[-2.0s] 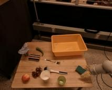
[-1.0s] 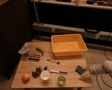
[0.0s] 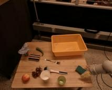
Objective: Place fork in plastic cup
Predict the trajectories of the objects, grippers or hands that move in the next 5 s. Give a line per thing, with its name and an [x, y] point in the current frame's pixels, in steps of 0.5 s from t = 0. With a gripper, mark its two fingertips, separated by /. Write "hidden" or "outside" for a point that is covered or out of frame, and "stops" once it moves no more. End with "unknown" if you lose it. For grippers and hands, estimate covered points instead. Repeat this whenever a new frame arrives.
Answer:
robot's right gripper: [82, 75]/[86, 66] [82, 74]/[86, 66] [81, 69]/[85, 60] [83, 68]/[83, 56] [84, 69]/[83, 56] [87, 71]/[85, 57] [86, 71]/[84, 58] [86, 71]/[82, 62] [85, 70]/[81, 62] [79, 65]/[73, 63] [74, 61]/[65, 61]

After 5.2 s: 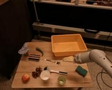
robot's right gripper: [73, 62]/[64, 60] [73, 62]/[64, 60] [72, 61]/[64, 60] [67, 59]/[58, 57] [66, 60]/[57, 58] [63, 61]/[57, 59] [62, 63]/[57, 60] [63, 64]/[58, 61] [63, 64]/[58, 61] stops

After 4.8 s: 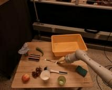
metal fork: [53, 61] [53, 61] [53, 61] [53, 61] [53, 61] [53, 61] [53, 61] [54, 61] [58, 58] [64, 58] [70, 64]
robot's right gripper: [63, 64]/[58, 61] [62, 64]/[57, 60] [62, 64]/[57, 60] [61, 63]/[56, 60] [61, 63]/[56, 60] [61, 63]/[57, 60] [59, 62]/[59, 62] [60, 62]/[59, 62] [64, 59]/[64, 59] [73, 59]/[73, 58] [80, 64]/[80, 63]

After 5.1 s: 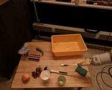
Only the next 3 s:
metal fork: [71, 65] [76, 69] [73, 72] [70, 76] [69, 76] [68, 76] [67, 76]
robot's right gripper: [82, 65]/[82, 65] [87, 67]/[86, 67] [85, 69]/[85, 70] [82, 73]/[82, 73] [79, 73]/[78, 73] [76, 72]/[76, 73] [77, 71]/[76, 71]

